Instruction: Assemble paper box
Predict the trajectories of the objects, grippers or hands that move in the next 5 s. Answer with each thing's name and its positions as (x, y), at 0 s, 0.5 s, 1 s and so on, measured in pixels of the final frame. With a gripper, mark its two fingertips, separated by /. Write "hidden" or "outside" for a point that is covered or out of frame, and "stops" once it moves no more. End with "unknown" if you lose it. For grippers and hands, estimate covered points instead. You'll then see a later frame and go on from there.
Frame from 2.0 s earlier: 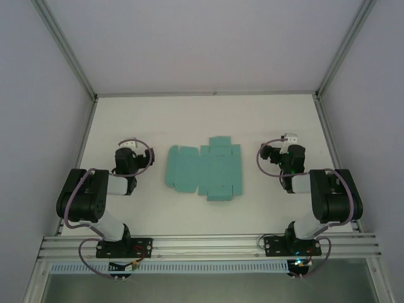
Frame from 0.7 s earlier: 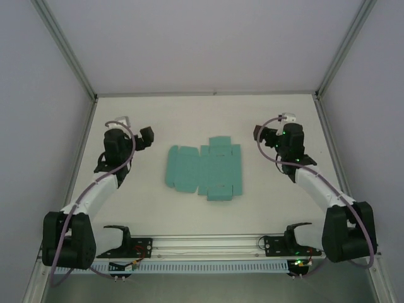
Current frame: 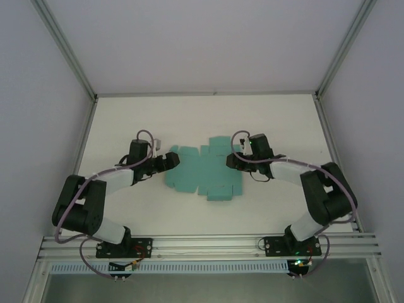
teal paper box: (206, 169) (208, 165) (207, 154) (205, 138) (205, 138) (207, 142) (208, 155) (205, 165) (204, 166) stops
robot's left gripper: (164, 161)/(179, 158) (178, 160)/(183, 159) (180, 146)/(180, 146) (172, 132)/(172, 132) (171, 133)/(172, 133) (167, 134)/(171, 134) (140, 150)/(160, 144) (148, 153)/(168, 147) (169, 127)/(186, 121) (187, 135)/(196, 132) (197, 135)/(203, 132)
robot's right gripper: (227, 159)/(234, 161) (226, 160)/(233, 162) (232, 148)/(245, 150) (243, 144)/(250, 144) (240, 143)/(243, 143) (242, 143)/(242, 143) (239, 148)/(239, 148) (227, 141)/(227, 141) (219, 140)/(219, 139) stops

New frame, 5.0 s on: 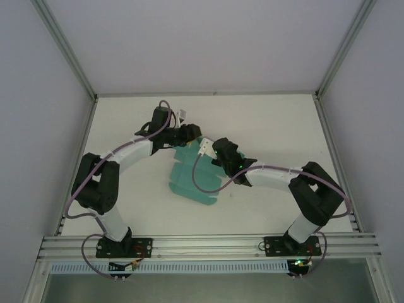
teal paper box: (203, 168) (200, 165) (199, 165) (199, 168) (199, 170) (205, 162) (209, 155) (209, 153) (210, 153) (212, 157) (214, 160)
robot's left gripper: (197, 135)/(203, 132) (176, 140)/(189, 136) (149, 153)/(165, 149) (162, 155)/(177, 153) (167, 157)/(185, 158) (168, 153)/(189, 154) (146, 142)/(168, 138) (142, 144)/(161, 136) (168, 141)/(179, 139) (181, 138)/(192, 137) (181, 151)/(191, 151)
robot's right gripper: (219, 142)/(219, 142) (221, 142)/(221, 142) (222, 143)/(222, 143) (222, 144)/(222, 144) (220, 146)/(220, 146) (221, 143)/(221, 143) (219, 129)/(219, 129) (218, 134)/(218, 134) (217, 135)/(217, 135) (219, 135)/(219, 135) (221, 136)/(221, 135)

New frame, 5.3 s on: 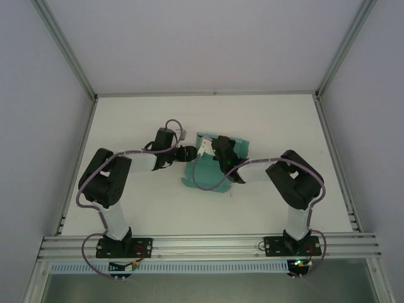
teal paper box: (215, 162) (215, 163) (214, 163) (213, 164) (212, 166) (211, 167) (211, 167) (211, 168) (212, 170) stops
robot's left gripper: (186, 149)/(197, 150) (183, 152)/(194, 154) (184, 146)/(194, 149) (186, 147)/(195, 150) (189, 147)/(200, 152) (189, 154)/(197, 158) (193, 153)/(198, 155) (193, 152)/(195, 153) (198, 153)/(198, 153) stops
robot's right gripper: (222, 137)/(222, 137) (223, 137)/(223, 137) (219, 139)/(219, 139) (219, 142)/(219, 142) (220, 144)/(220, 144) (218, 146)/(218, 146) (219, 146)/(219, 146) (219, 147)/(219, 147) (218, 149)/(232, 135) (213, 138)/(229, 128) (211, 143)/(224, 134)

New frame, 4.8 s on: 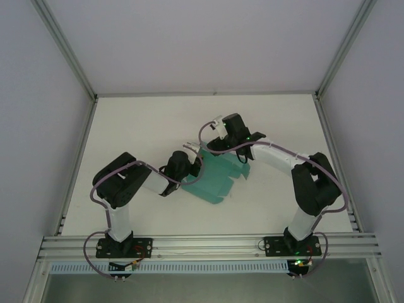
teal paper box: (214, 172) (214, 169) (213, 167) (206, 165) (203, 163) (202, 162) (202, 162) (200, 162) (200, 161) stops
robot's left gripper: (199, 153)/(201, 154) (196, 148)/(201, 150) (197, 145)/(197, 145) (186, 144)/(186, 144) stops
robot's right gripper: (211, 143)/(225, 134) (211, 143)/(224, 134) (215, 143)/(233, 134) (234, 147)/(257, 145) (218, 142)/(240, 140) (233, 150)/(256, 151) (231, 155)/(253, 155) (214, 150)/(235, 148) (229, 152)/(251, 149) (240, 154)/(256, 152) (219, 151)/(227, 147)

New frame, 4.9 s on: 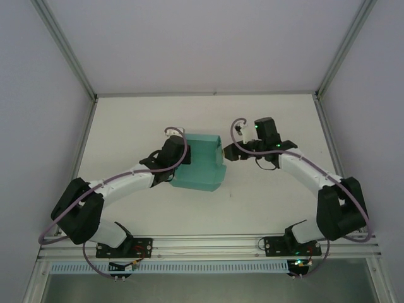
teal paper box: (198, 162) (194, 162) (195, 162) (199, 161) (208, 157) (209, 155) (203, 154) (196, 172) (198, 185) (200, 181) (202, 177)
robot's left gripper: (182, 143)/(183, 143) (179, 145)/(179, 145) (179, 144)/(180, 144) (182, 145)/(182, 145) (183, 144)/(183, 144) (184, 143)/(185, 143) (182, 139)/(183, 139) (196, 153)/(196, 153) (200, 165)/(200, 165) (198, 160)/(198, 160) (198, 151)/(204, 166)
robot's right gripper: (223, 150)/(232, 146) (213, 150)/(222, 146) (218, 155)/(227, 151) (209, 150)/(219, 146) (221, 138)/(222, 138) (221, 136)/(224, 136) (211, 143)/(232, 140) (241, 143)/(264, 144) (250, 149)/(274, 152) (255, 151)/(279, 155) (253, 152)/(276, 156)

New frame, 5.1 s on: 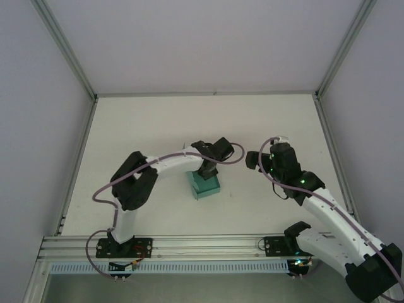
teal paper box: (202, 176) (202, 176) (202, 176) (202, 173) (199, 173) (195, 173) (194, 173) (194, 171) (194, 170) (203, 161) (211, 149)
robot's left gripper: (198, 147)/(207, 166) (182, 125)/(203, 139) (127, 154)/(151, 150) (123, 153)/(147, 148) (130, 152)/(153, 147) (136, 148)/(159, 144) (148, 140)/(171, 143) (165, 154)/(178, 163) (171, 158)/(172, 159) (184, 144)/(184, 145) (197, 133)/(197, 133)
robot's right gripper: (253, 152)/(276, 156) (234, 153)/(255, 148) (197, 164)/(200, 150) (203, 161)/(205, 156) (229, 169)/(236, 169) (210, 181)/(220, 183) (207, 161)/(228, 150) (209, 151)/(216, 145) (210, 150)/(211, 149) (222, 147)/(222, 147) (228, 136)/(229, 137)

